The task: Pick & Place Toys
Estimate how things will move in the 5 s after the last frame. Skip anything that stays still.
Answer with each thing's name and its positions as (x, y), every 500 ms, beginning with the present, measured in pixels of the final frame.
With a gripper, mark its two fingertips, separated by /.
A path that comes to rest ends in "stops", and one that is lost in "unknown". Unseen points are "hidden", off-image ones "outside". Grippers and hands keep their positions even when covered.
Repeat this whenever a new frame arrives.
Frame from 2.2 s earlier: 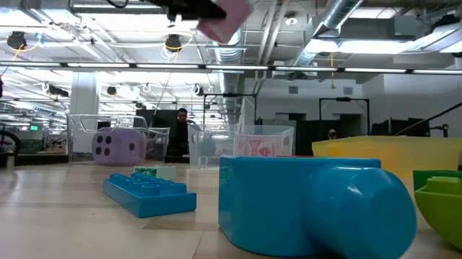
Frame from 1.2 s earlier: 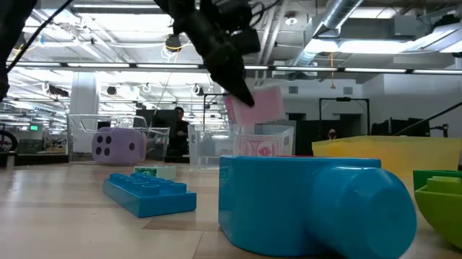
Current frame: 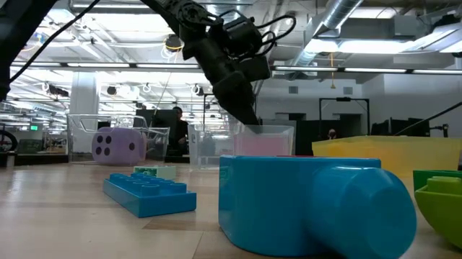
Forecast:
robot's left gripper: (261, 135)/(260, 134) (256, 65)/(255, 62) outside outside outside stops

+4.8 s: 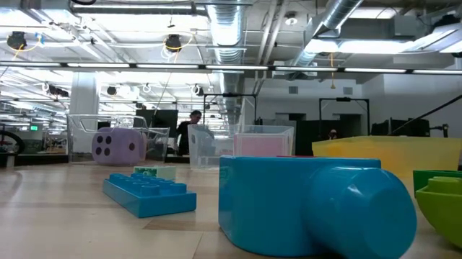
orange toy block: hidden hidden hidden (448, 43) hidden (307, 9) (341, 52) (383, 100) (403, 115) (423, 129) hidden
robot's right gripper: outside outside outside outside outside outside (323, 64)/(328, 61) (396, 102)/(402, 100) (431, 130)/(436, 127) (426, 132)/(432, 129) (425, 132)/(432, 128)

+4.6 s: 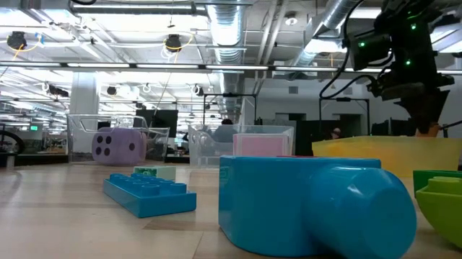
robot's left gripper: outside outside outside outside outside outside outside outside outside (175, 66)/(155, 50) (173, 149)/(155, 154)
robot's right gripper: (425, 132)/(431, 129) (426, 132)/(432, 128) (426, 131)/(434, 126) (351, 69)/(360, 78) (340, 7)/(344, 27) outside/(344, 7) outside/(345, 5) outside/(345, 5) outside/(345, 2) outside outside

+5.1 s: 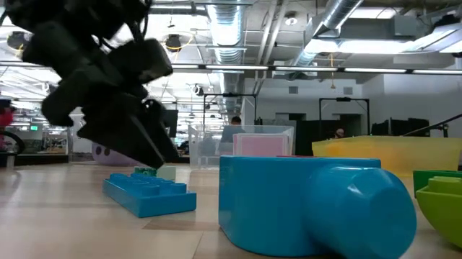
mint green patterned block: (154, 174) (154, 174) (154, 174) (167, 149) (198, 85) (211, 37) (212, 2) (212, 1) (252, 4) (292, 7) (346, 53)
robot's left gripper: (177, 158)/(162, 162) (168, 174)/(149, 175) (165, 175)/(149, 177) (167, 173)/(154, 174) (216, 102)/(204, 84) (232, 35)/outside outside outside outside (226, 20)/outside outside
robot's right gripper: outside outside outside outside outside outside outside outside outside/(213, 1) (286, 8)/(285, 9) (336, 52)/(338, 52)

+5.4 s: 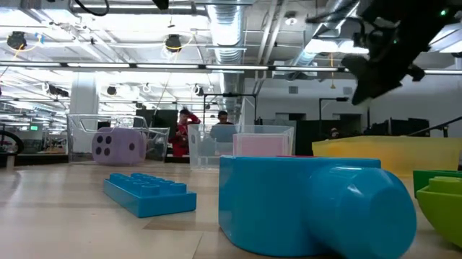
mint green patterned block: (366, 97) (398, 121) hidden hidden hidden hidden hidden hidden hidden hidden hidden
flat blue studded brick: (149, 194) (149, 194) (149, 194) (149, 194) (149, 194) (149, 194) (149, 194) (149, 194) (149, 194) (152, 194) (159, 193)
robot's left gripper: outside outside outside outside outside outside outside outside (183, 88)/(120, 65) (177, 175)/(116, 186) (168, 183)/(110, 193)
robot's right gripper: (354, 101)/(358, 101) (390, 123)/(395, 122) (417, 128)/(421, 127) (421, 135)/(425, 134) (416, 136)/(423, 133) (402, 125)/(410, 122) (362, 74)/(369, 78) (354, 2)/(351, 23) outside/(353, 14) stops

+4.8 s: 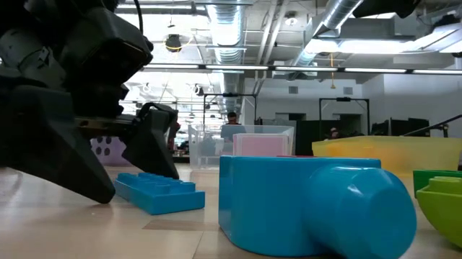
flat blue studded brick: (157, 193) (162, 193) (153, 191) (204, 119) (255, 47) hidden hidden hidden hidden (337, 3) (367, 55)
robot's left gripper: (173, 177)/(108, 189) (160, 186)/(115, 194) (154, 189)/(126, 194) (184, 164)/(164, 165) (248, 71)/(239, 49) outside outside outside outside outside outside
robot's right gripper: outside/(355, 15) outside/(356, 15) outside/(356, 15) outside/(346, 2) outside outside outside outside outside outside (357, 37)/(357, 38)

